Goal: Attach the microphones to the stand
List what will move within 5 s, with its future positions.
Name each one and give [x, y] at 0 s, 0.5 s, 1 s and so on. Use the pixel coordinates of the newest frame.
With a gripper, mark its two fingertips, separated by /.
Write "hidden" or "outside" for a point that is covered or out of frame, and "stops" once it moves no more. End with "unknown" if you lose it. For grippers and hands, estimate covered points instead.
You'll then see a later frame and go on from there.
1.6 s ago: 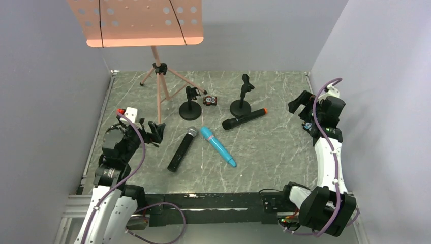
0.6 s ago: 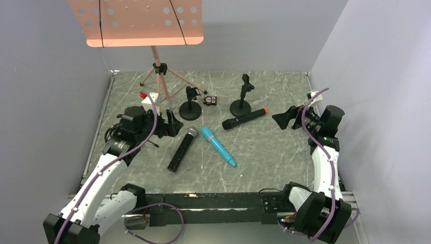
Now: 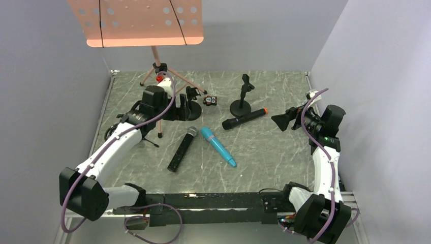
black round-base desk microphone stand: [191, 104] [191, 104] [191, 104] [192, 102] [196, 101] [205, 107] [222, 119] [240, 133] [256, 146] [255, 154] [255, 156]
robot's left gripper: [172, 110]/[190, 112] [185, 96]/[197, 93] [187, 93]/[195, 92] [191, 90]/[192, 90] [194, 88]/[194, 88] [199, 92]/[199, 92] [221, 108]/[221, 108] [247, 129]/[247, 129] [259, 129]/[259, 129] [258, 142]/[258, 142] [251, 130]/[261, 144]

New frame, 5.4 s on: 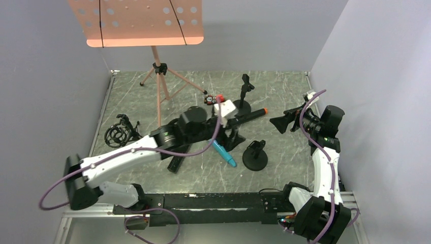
robot's left gripper: [233, 122]/[245, 138] [189, 141]/[205, 147] [202, 139]/[220, 136] [202, 141]/[220, 137] [204, 142]/[221, 138] [204, 144]/[217, 140] [208, 141]/[215, 139] [213, 132]/[220, 132] [213, 133]/[220, 135] [215, 132]/[221, 137] [219, 134]/[224, 140]
robot's right gripper: [271, 119]/[284, 111] [270, 120]/[283, 111] [269, 120]/[282, 111] [269, 120]/[281, 112] [269, 120]/[281, 111] [269, 120]/[281, 111] [269, 120]/[281, 111] [269, 121]/[281, 111] [270, 119]/[282, 108] [274, 115]/[286, 99] [262, 121]/[269, 102]

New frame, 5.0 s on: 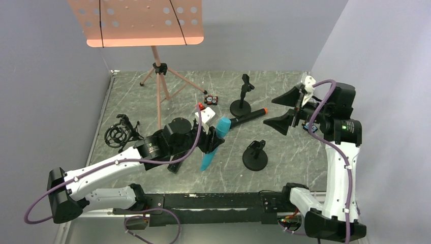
blue microphone: [216, 144] [218, 144] [225, 146] [231, 144] [234, 144] [236, 144] [236, 144] [244, 138] [258, 129] [270, 119] [274, 119]
robot's left gripper: [219, 134]/[224, 139] [221, 135]/[225, 142] [229, 137]/[233, 144] [236, 134]/[240, 141] [239, 137]/[242, 144] [239, 137]/[242, 144] [238, 136]/[242, 143] [235, 134]/[243, 149] [219, 146]/[225, 160] [240, 150]/[242, 156] [250, 148]/[250, 151]
robot's right gripper: [264, 120]/[272, 101] [252, 128]/[254, 107] [239, 135]/[237, 117] [234, 140]/[231, 124] [233, 136]/[231, 128] [232, 135]/[231, 127] [231, 135]/[230, 127] [239, 127]/[239, 119] [258, 121]/[260, 112] [269, 110]/[274, 100] [272, 110]/[278, 102]

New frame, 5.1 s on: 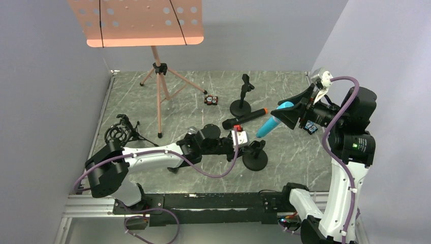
blue microphone: [275, 119] [273, 125] [274, 127] [273, 127] [273, 127] [271, 128] [269, 130] [268, 131] [264, 135] [260, 140] [256, 144]
robot's left gripper: [250, 149]/[251, 152] [254, 146]/[255, 149] [253, 147]/[255, 151] [249, 145]/[249, 146] [252, 148]/[252, 148] [252, 148]/[253, 151] [252, 147]/[254, 151] [251, 147]/[254, 152] [248, 149]/[252, 156] [239, 147]/[244, 160] [227, 141]/[238, 159]
robot's right gripper: [272, 110]/[278, 102] [271, 114]/[277, 106] [273, 115]/[279, 107] [272, 115]/[278, 107] [272, 115]/[278, 107] [270, 117]/[276, 109] [269, 118]/[274, 111] [268, 118]/[272, 112] [264, 125]/[268, 119] [259, 131]/[263, 125] [255, 131]/[258, 127]

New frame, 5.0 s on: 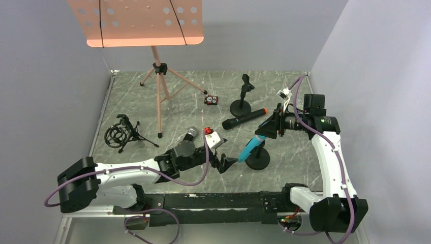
black round-base desk microphone stand: [257, 154] [257, 154] [257, 154] [257, 154] [257, 154] [257, 154] [257, 154] [243, 157] [212, 150] [194, 129] [197, 113]
blue microphone: [256, 144] [257, 144] [257, 143] [258, 142] [258, 142] [258, 142] [257, 142] [244, 143] [214, 133] [197, 110] [198, 94]
black microphone with silver head: [182, 149] [182, 149] [182, 149] [182, 149] [182, 149] [182, 149] [182, 149] [182, 149] [182, 149] [180, 147] [173, 145]
robot's left gripper: [227, 141]/[238, 159] [228, 141]/[238, 159] [221, 143]/[232, 160] [231, 143]/[240, 162] [246, 141]/[253, 161] [255, 138]/[262, 156] [256, 140]/[260, 149] [245, 142]/[249, 151] [209, 131]/[215, 138] [198, 105]/[205, 110] [200, 85]/[207, 90]
robot's right gripper: [255, 131]/[258, 127] [256, 132]/[263, 123] [265, 120]/[276, 109] [271, 113]/[280, 100] [271, 115]/[279, 105] stops

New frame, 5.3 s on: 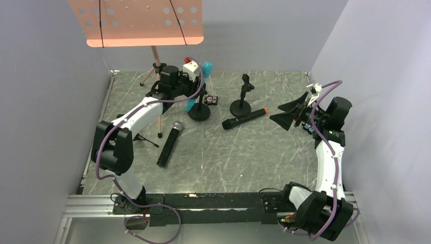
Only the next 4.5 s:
blue microphone: [199, 86] [195, 90] [191, 95] stops
robot's left gripper: [198, 85]/[204, 89] [192, 86]/[202, 93] [177, 81]/[193, 91] [150, 108]/[170, 115] [137, 119]/[160, 120] [130, 118]/[154, 119] [117, 119]/[138, 116] [116, 119]/[128, 117] [118, 120]/[130, 119] [122, 119]/[126, 119]

